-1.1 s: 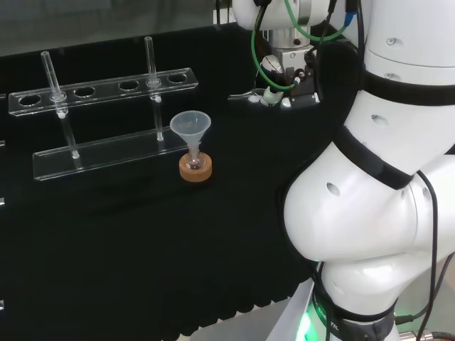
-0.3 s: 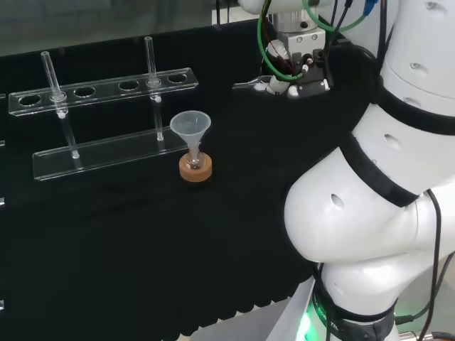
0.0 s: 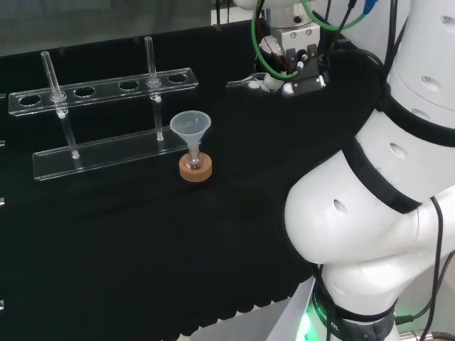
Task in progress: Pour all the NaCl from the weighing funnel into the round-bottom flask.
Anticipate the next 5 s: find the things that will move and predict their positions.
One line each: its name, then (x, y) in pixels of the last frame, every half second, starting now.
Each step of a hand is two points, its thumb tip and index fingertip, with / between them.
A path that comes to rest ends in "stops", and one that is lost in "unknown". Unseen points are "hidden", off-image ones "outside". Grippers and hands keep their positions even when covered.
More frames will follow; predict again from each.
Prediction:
clear glass weighing funnel: (249, 82) (235, 85) (224, 91) (220, 96) (216, 99) (212, 102) (211, 103) (210, 104) (203, 100) (196, 96) (200, 99)
robot hand: (267, 87)/(253, 85) (253, 91)/(240, 88) (244, 96)/(231, 93) (240, 98)/(227, 97) (235, 99)/(223, 100) (230, 100)/(218, 102) (227, 100)/(216, 103) (225, 100)/(214, 104) (219, 93)/(209, 96) (213, 86)/(204, 88) (214, 90)/(205, 93)

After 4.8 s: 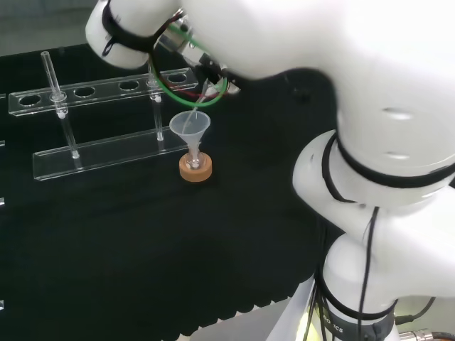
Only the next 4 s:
robot hand: (215, 90)/(206, 93) (212, 90)/(204, 93) (210, 91)/(202, 94) (204, 97)/(196, 100) (198, 99)/(190, 102) (195, 101)/(187, 104) (191, 98)/(183, 101) (193, 85)/(186, 88) (199, 57)/(191, 60)

